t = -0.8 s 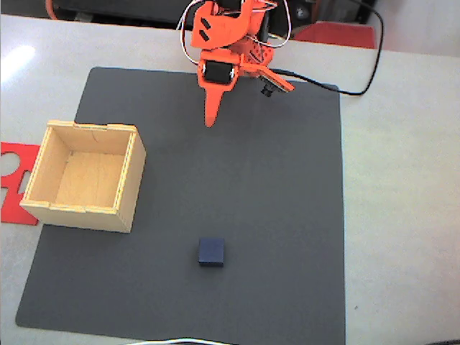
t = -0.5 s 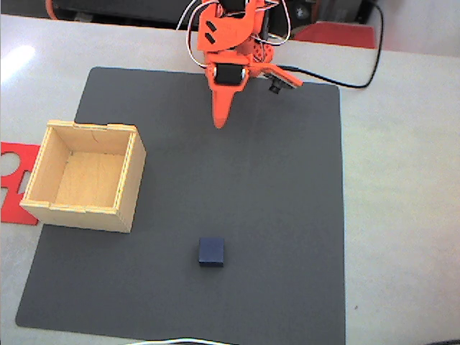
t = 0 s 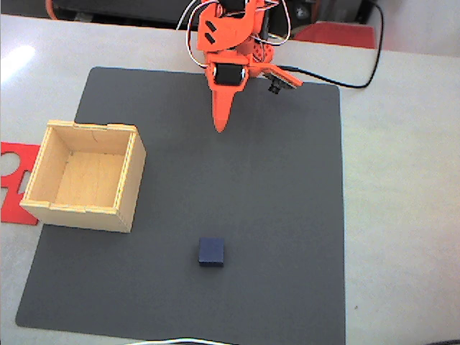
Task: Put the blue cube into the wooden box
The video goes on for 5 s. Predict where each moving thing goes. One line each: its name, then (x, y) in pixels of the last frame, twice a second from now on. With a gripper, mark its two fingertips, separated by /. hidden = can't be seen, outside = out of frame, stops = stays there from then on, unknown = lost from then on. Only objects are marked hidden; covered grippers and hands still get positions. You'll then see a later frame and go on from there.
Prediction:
dark blue cube: (211, 252) (211, 252) (211, 252) (211, 252) (211, 252) (210, 254) (195, 253) (163, 235) (126, 207) (89, 179) (73, 163)
gripper: (217, 128)/(218, 131) (197, 165)/(193, 175) (199, 212)/(196, 231) (204, 225)/(196, 255) (210, 242)/(201, 273) (213, 246)/(208, 268) (213, 245)/(210, 260) (124, 202)/(113, 214) (14, 98)/outside (54, 151)/(36, 157) (76, 156)/(60, 165)

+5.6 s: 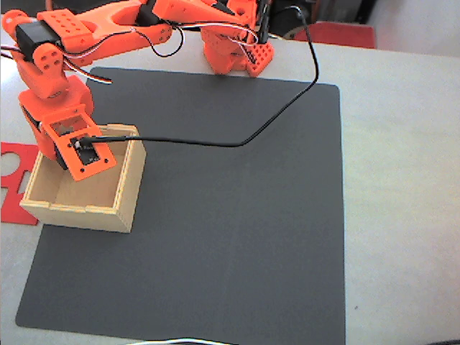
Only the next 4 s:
dark blue cube: (70, 153) (93, 176) (98, 182) stops
gripper: (75, 148)/(59, 156) (100, 172)/(87, 183) (105, 176)/(90, 189) (80, 154)/(78, 155) outside outside (217, 40)/(217, 40) (226, 103)/(226, 103) (209, 121)/(209, 121)

